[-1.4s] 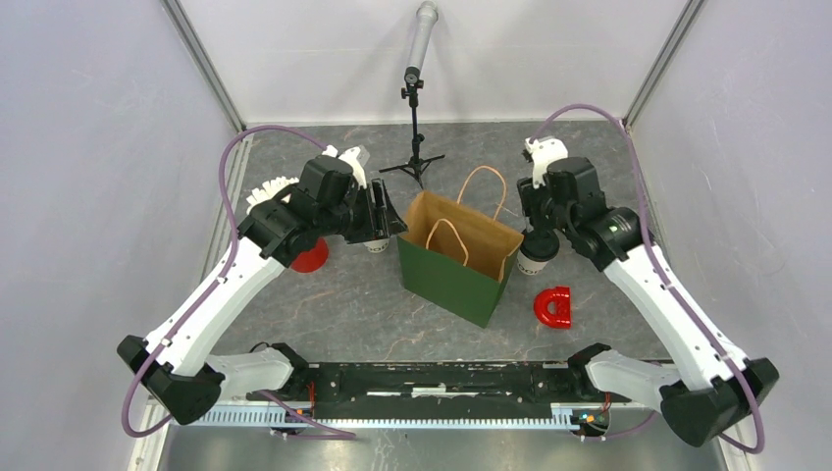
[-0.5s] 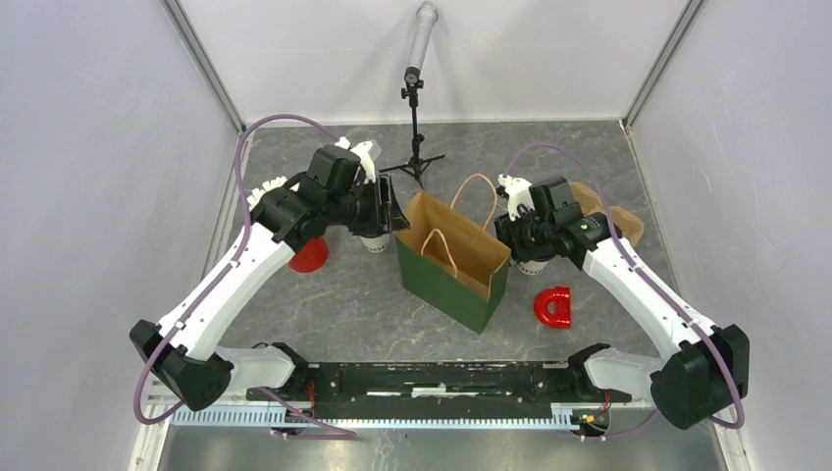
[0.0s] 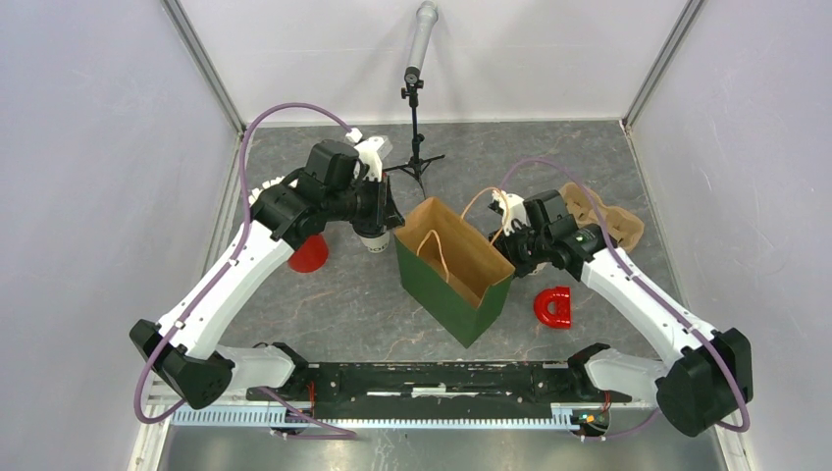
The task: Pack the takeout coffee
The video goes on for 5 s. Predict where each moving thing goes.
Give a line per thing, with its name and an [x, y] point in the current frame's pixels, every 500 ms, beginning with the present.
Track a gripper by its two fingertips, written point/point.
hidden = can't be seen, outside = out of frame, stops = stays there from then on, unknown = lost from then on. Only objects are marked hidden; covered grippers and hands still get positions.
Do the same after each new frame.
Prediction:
green paper bag: [454, 269] [451, 275] [449, 281] stops
robot's left gripper: [401, 222]/[403, 222] [406, 226]/[406, 226] [394, 221]/[408, 227] [392, 223]/[409, 233] [361, 206]/[395, 221] [354, 220]/[389, 232] [342, 244]/[378, 256] [338, 255]/[374, 266] stops
robot's right gripper: [488, 275]/[499, 269] [478, 284]/[489, 277] [466, 281]/[479, 274] [483, 233]/[511, 219] [561, 195]/[602, 199] [604, 197]/[636, 197] [595, 201]/[613, 189] [593, 213]/[605, 199] [591, 219]/[604, 204] stops

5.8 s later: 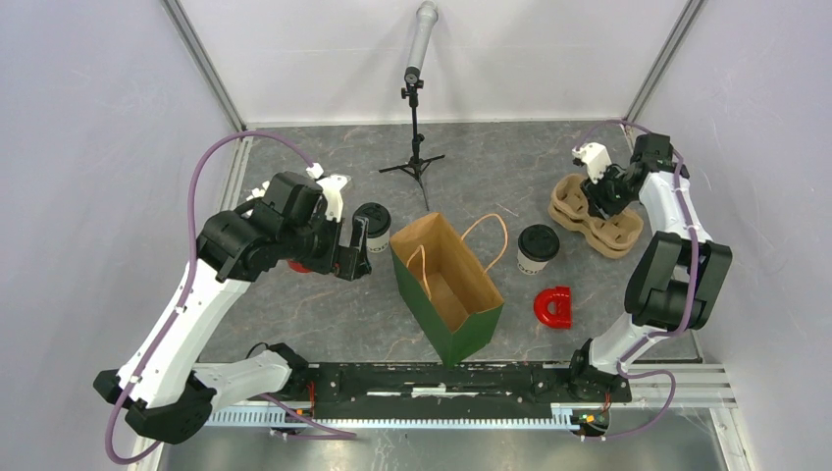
brown cardboard cup carrier: [595, 212] [594, 210] [595, 186] [549, 144] [509, 133] [486, 164] [466, 192] [446, 220] [440, 243] [444, 256] [448, 265]
robot's left gripper: [332, 259]/[369, 269] [333, 260]/[369, 269] [336, 256]/[372, 265] [341, 250]/[377, 259] [352, 236]/[387, 242] [358, 229]/[392, 233] [364, 233]/[396, 236] [380, 248]/[406, 247] [384, 246]/[406, 244] [379, 243]/[402, 239] [383, 241]/[401, 238]
robot's right gripper: [590, 212]/[597, 204] [588, 211]/[596, 202] [590, 191]/[599, 183] [533, 154]/[542, 145] [515, 137]/[525, 127] [485, 160]/[492, 150] [438, 197]/[445, 189] [441, 215]/[449, 209] [436, 240]/[445, 235] [439, 256]/[449, 250] [443, 263]/[453, 257]

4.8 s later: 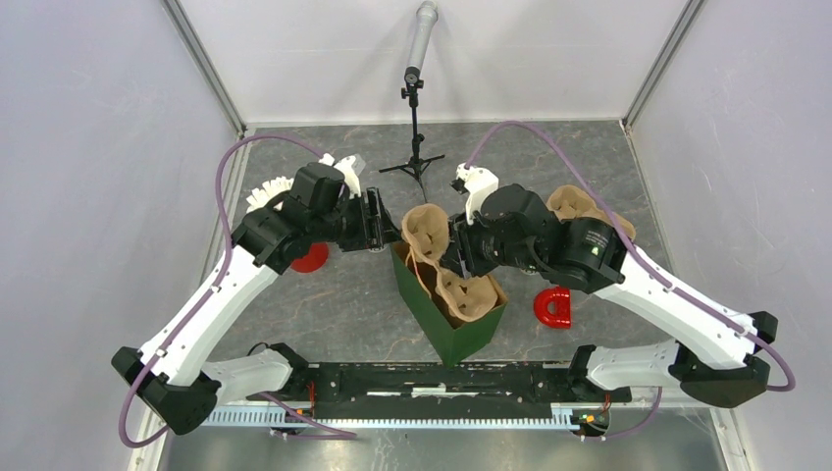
robot's left gripper: [381, 241]/[402, 238] [381, 238]/[400, 235] [379, 241]/[400, 238] [384, 237]/[407, 234] [389, 241]/[408, 238] [382, 230]/[405, 228] [379, 231]/[402, 229] [372, 225]/[398, 222] [373, 224]/[395, 220] [369, 220]/[390, 215] [377, 225]/[394, 221]
robot's right gripper: [443, 259]/[453, 253] [443, 271]/[454, 264] [444, 272]/[454, 264] [435, 262]/[446, 254] [433, 258]/[444, 250] [442, 250]/[452, 243] [437, 241]/[448, 234] [441, 252]/[452, 245] [443, 250]/[453, 243] [440, 236]/[451, 229] [442, 244]/[453, 237]

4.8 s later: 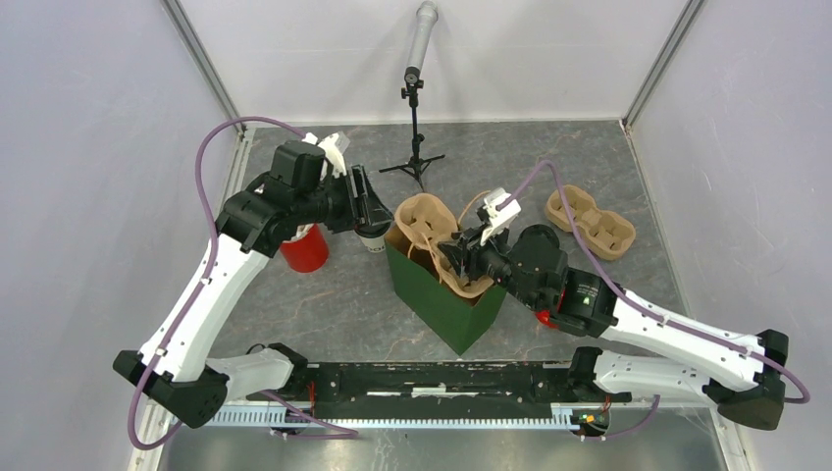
green paper bag: [446, 278] [452, 280] [457, 281] [459, 282] [459, 282] [462, 284] [458, 289] [441, 300] [424, 311] [418, 309] [423, 296]
brown cardboard cup carrier: [445, 246] [453, 251] [459, 256] [459, 261] [456, 267] [460, 278] [457, 292] [440, 307] [423, 323] [417, 325] [421, 315]
robot's left gripper: [372, 221]/[392, 217] [384, 224]/[402, 220] [390, 226]/[405, 223] [390, 224]/[407, 221] [387, 225]/[406, 222] [381, 226]/[401, 223] [375, 226]/[404, 223] [373, 222]/[403, 219] [390, 222]/[417, 224] [391, 226]/[415, 245] [403, 234]/[415, 247]
robot's right gripper: [440, 242]/[451, 234] [449, 247]/[460, 240] [453, 255]/[463, 248] [458, 265]/[468, 257] [455, 274]/[465, 265] [460, 285]/[470, 275] [449, 270]/[467, 253] [456, 247]/[476, 234] [454, 250]/[471, 235] [477, 237]/[510, 216] [482, 227]/[524, 208]

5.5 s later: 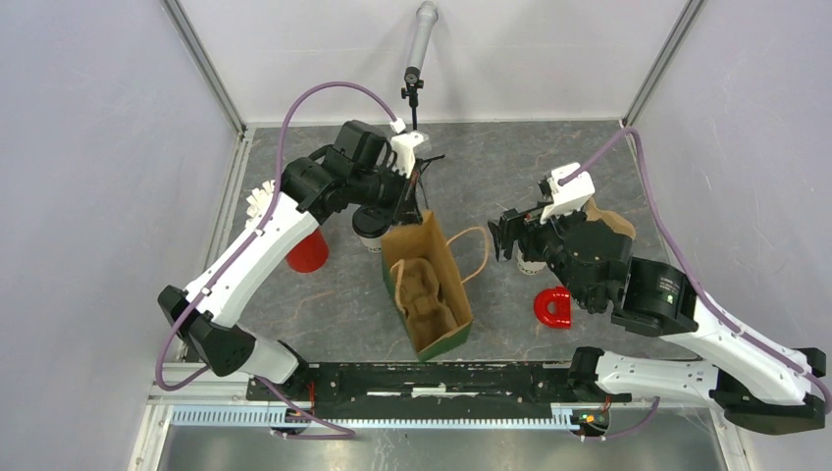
green paper bag: [426, 284] [451, 261] [445, 272] [443, 272] [443, 269] [445, 260] [446, 252] [447, 241] [447, 228] [446, 232] [447, 237]
brown cardboard cup carrier: [425, 306] [447, 275] [445, 282] [444, 283] [444, 279] [444, 272] [444, 265] [443, 253] [441, 239] [442, 242] [440, 245]
robot's left gripper: [421, 221]/[421, 221] [419, 206]/[419, 206] [396, 224]/[410, 221] [392, 227]/[409, 228] [405, 229]/[405, 229] [403, 214]/[403, 214] [404, 211]/[404, 211] [405, 209]/[405, 209] [393, 211]/[409, 208] [378, 233]/[402, 232] [383, 237]/[405, 237]
robot's right gripper: [491, 219]/[536, 203] [497, 217]/[545, 203] [494, 241]/[530, 233] [499, 256]/[507, 256] [483, 238]/[505, 238] [499, 228]/[522, 228] [493, 242]/[507, 242] [505, 226]/[505, 226] [498, 214]/[498, 214] [500, 222]/[500, 222] [502, 227]/[502, 227]

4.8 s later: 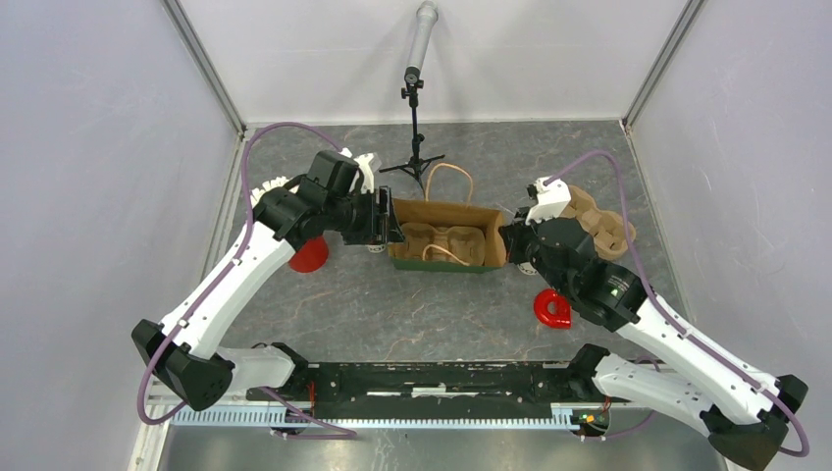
green paper bag: [447, 235] [447, 241] [450, 241] [450, 261] [450, 274] [451, 249] [452, 234] stops
brown cardboard cup carrier: [441, 243] [439, 250] [443, 251] [446, 262] [449, 269] [449, 260] hidden hidden hidden hidden hidden
robot's left gripper: [382, 241]/[404, 240] [389, 234]/[399, 234] [400, 238]/[400, 238] [400, 254]/[400, 254] [398, 257]/[399, 258] [392, 236]/[406, 239] [352, 203]/[390, 202] [348, 200]/[385, 201] [354, 206]/[387, 209] [353, 221]/[385, 226] [354, 217]/[388, 224]
robot's right gripper: [502, 227]/[502, 227] [503, 226]/[503, 226] [498, 226]/[519, 221] [511, 217]/[543, 206] [512, 222]/[545, 213] [512, 209]/[547, 201] [503, 208]/[537, 201] [509, 207]/[546, 202] stops

